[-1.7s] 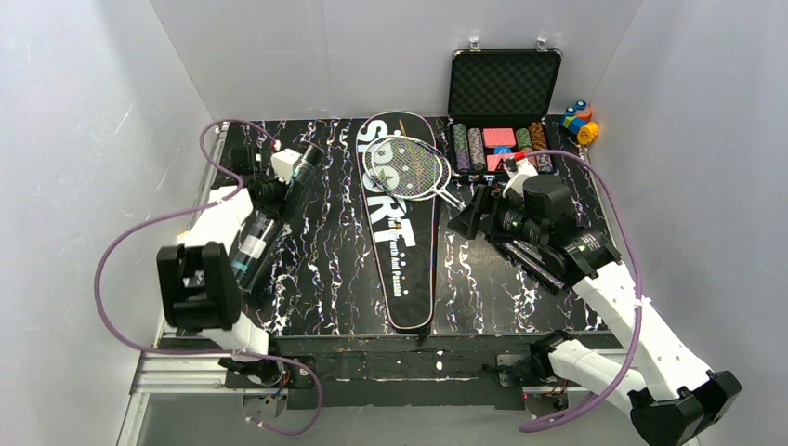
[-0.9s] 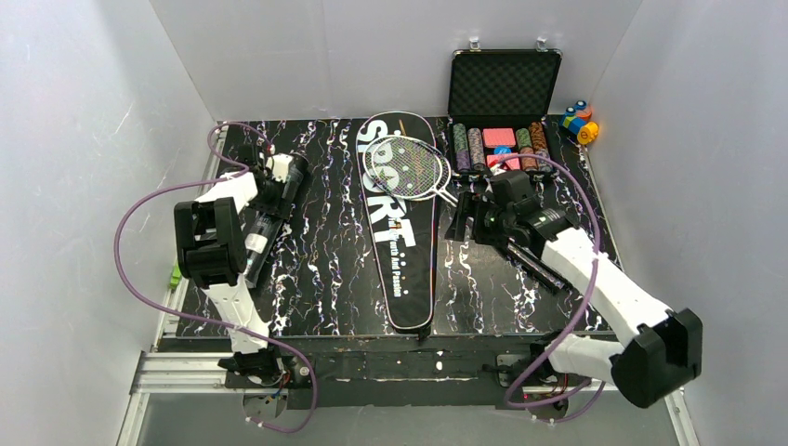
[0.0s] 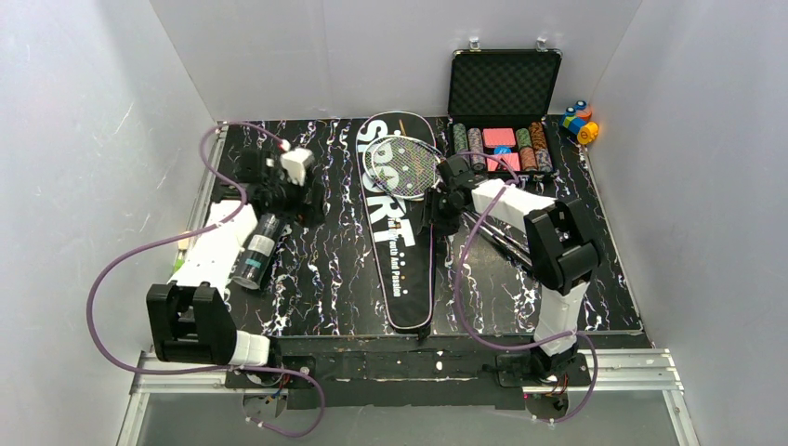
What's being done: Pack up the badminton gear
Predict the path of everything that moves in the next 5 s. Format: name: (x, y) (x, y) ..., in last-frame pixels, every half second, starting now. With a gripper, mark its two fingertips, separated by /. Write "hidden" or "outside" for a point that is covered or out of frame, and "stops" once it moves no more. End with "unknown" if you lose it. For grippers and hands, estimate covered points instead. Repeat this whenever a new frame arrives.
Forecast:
black racket bag: (401, 216) (382, 218) (363, 219) (363, 219) (363, 219) (345, 213) (325, 207) (330, 211) (330, 219) (336, 226) (345, 232)
left gripper: (304, 224)/(321, 222) (325, 239)/(340, 233) (347, 252)/(360, 242) (362, 246)/(373, 238) (367, 242)/(377, 236) (346, 226)/(355, 221) (323, 207)/(330, 203) (325, 216)/(332, 212) (325, 224)/(332, 221) (328, 226)/(336, 222) (333, 225)/(340, 221)
right gripper: (422, 227)/(435, 232) (401, 225)/(414, 231) (387, 220)/(401, 227) (437, 200)/(452, 207) (449, 213)/(467, 219) (437, 215)/(456, 220) (422, 217)/(445, 222) (388, 185)/(402, 200) (372, 171)/(380, 182) (367, 170)/(375, 179) (366, 172)/(374, 180)

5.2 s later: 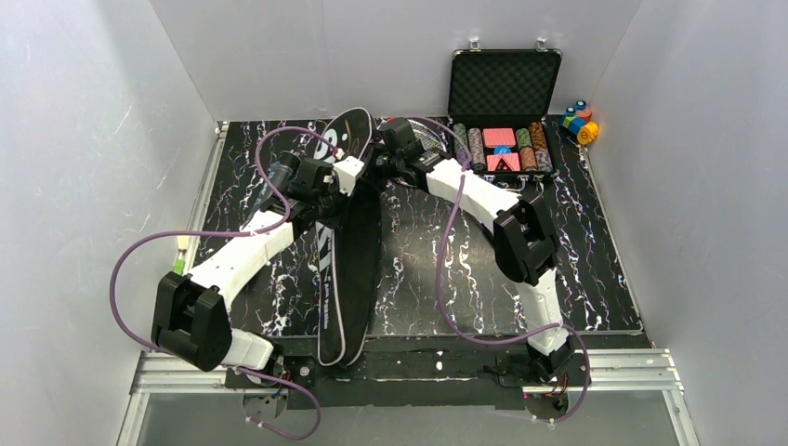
first white badminton racket: (462, 203) (462, 203) (462, 203) (462, 203) (460, 203) (459, 203) (458, 203) (457, 203) (453, 204) (445, 208) (439, 210)
left gripper: (335, 224)/(342, 221) (333, 217)/(340, 213) (329, 209)/(335, 204) (323, 202)/(328, 197) (320, 202)/(325, 198) stops
right gripper: (366, 172)/(373, 181) (403, 159)/(414, 172) (439, 179)/(453, 189) (470, 207)/(487, 212) (465, 212)/(482, 215) (458, 213)/(476, 214) (457, 205)/(474, 205) (459, 202)/(474, 200) (459, 209)/(470, 206) (449, 214)/(458, 211) (443, 213)/(452, 211)

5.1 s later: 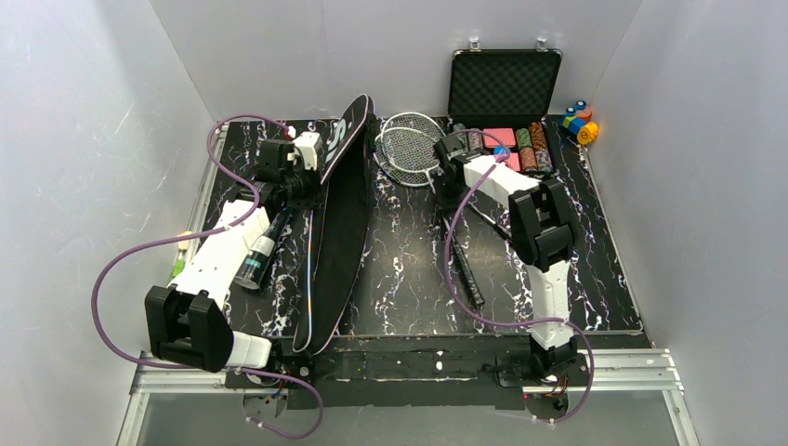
black racket bag: (339, 225) (339, 225) (337, 222) (337, 221) (341, 222) (348, 226) (355, 229) (359, 231) (353, 229) (359, 236) (359, 238)
first white badminton racket: (438, 211) (436, 221) (445, 247) (443, 282) (427, 295) (406, 275) (389, 251) (374, 229) (370, 231) (372, 247) (372, 252)
left gripper: (314, 203)/(319, 198) (313, 203)/(318, 198) (322, 201)/(327, 196) (329, 199)/(334, 194) (335, 200)/(340, 195) (342, 202)/(347, 197) (341, 204)/(346, 199) (339, 204)/(344, 199) (339, 204)/(344, 199) (344, 211)/(349, 206) (343, 212)/(348, 207)
right gripper: (442, 213)/(451, 211) (437, 225)/(446, 223) (448, 258)/(456, 255) (444, 292)/(453, 288) (423, 299)/(431, 296) (400, 277)/(409, 274) (385, 251)/(394, 248) (371, 227)/(380, 225) (371, 215)/(383, 214) (391, 199)/(406, 198) (459, 180)/(476, 186)

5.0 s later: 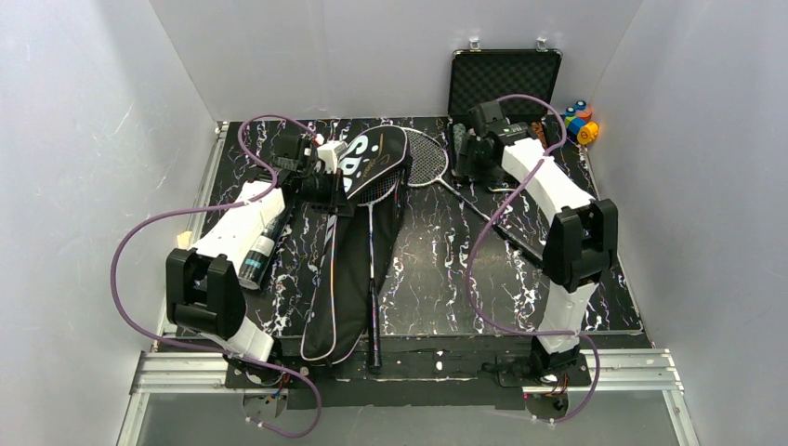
second white badminton racket: (467, 202) (467, 202) (467, 202) (467, 202) (466, 203) (466, 208) (455, 220) (447, 229) (443, 235) (438, 243) (454, 265)
left gripper: (343, 212)/(348, 207) (332, 207)/(337, 202) stops
right gripper: (458, 179)/(475, 185) (469, 200)/(486, 205) (466, 211)/(484, 215) (464, 212)/(482, 215) (466, 202)/(482, 204) (468, 214)/(482, 214) (460, 231)/(470, 229) (448, 238)/(457, 234) (441, 242)/(450, 239) (435, 252)/(444, 249) (453, 275)/(461, 271)

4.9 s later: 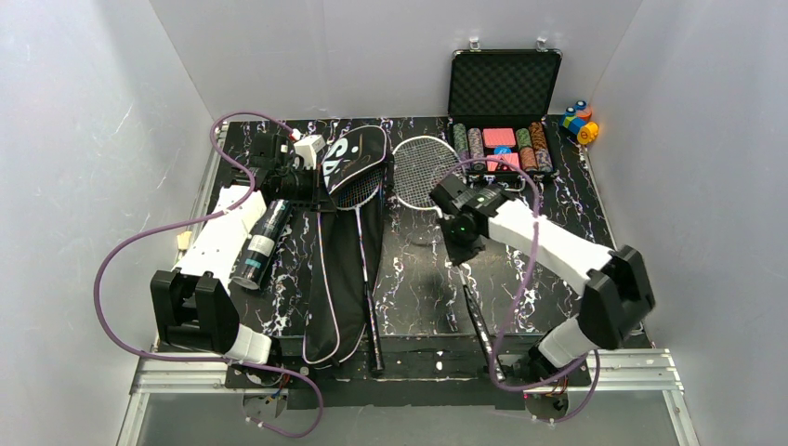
black racket bag: (346, 239) (345, 238) (345, 237) (344, 237) (343, 240) (342, 243) (344, 246) (351, 246) (351, 247) (350, 249) (364, 259)
second white badminton racket: (457, 255) (446, 292) (425, 303) (395, 274) (383, 266) (371, 259) (365, 255) (368, 257) (368, 258) (368, 259) (371, 265)
dark shuttlecock tube: (275, 221) (275, 221) (275, 221) (273, 220) (268, 220) (263, 220) (255, 217) (246, 213) stops
left gripper: (326, 209)/(331, 205) (328, 209)/(333, 204) (329, 208)/(334, 203) (329, 209)/(334, 204) (330, 210)/(335, 205) (331, 212)/(336, 207) (333, 215)/(338, 210) (337, 218)/(342, 213) (337, 218)/(342, 214) (339, 225)/(344, 220) (361, 240)/(367, 235)
right gripper: (456, 265)/(464, 261) (445, 301)/(454, 297) (424, 310)/(433, 306) (391, 277)/(400, 273) (378, 268)/(386, 265) (365, 259)/(373, 256) (365, 247)/(377, 246) (382, 233)/(400, 238) (378, 233)/(394, 236) (383, 231)/(392, 234) (387, 224)/(394, 227)

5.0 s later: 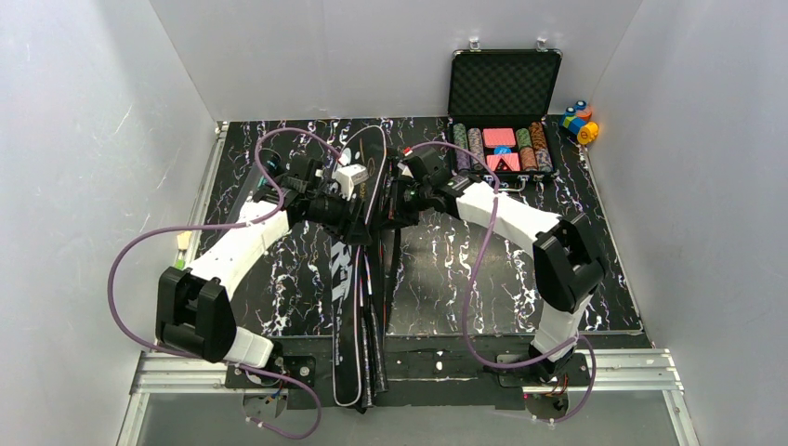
black racket bag: (364, 259) (370, 265) (375, 266) (380, 265) (383, 264) (381, 265) stops
left gripper: (361, 240)/(367, 235) (370, 247)/(376, 242) (373, 248)/(379, 243) (374, 249)/(380, 244) (372, 249)/(378, 244) (370, 250)/(376, 245) (369, 250)/(376, 245) (371, 253)/(377, 248) stops
right gripper: (387, 224)/(394, 227) (387, 227)/(394, 230) (389, 227)/(396, 230) (391, 226)/(399, 229) (391, 227)/(399, 230) (405, 192)/(418, 203) (412, 172)/(423, 188) (412, 156)/(422, 171) (415, 158)/(423, 167) (419, 163)/(427, 171) (418, 164)/(425, 171)

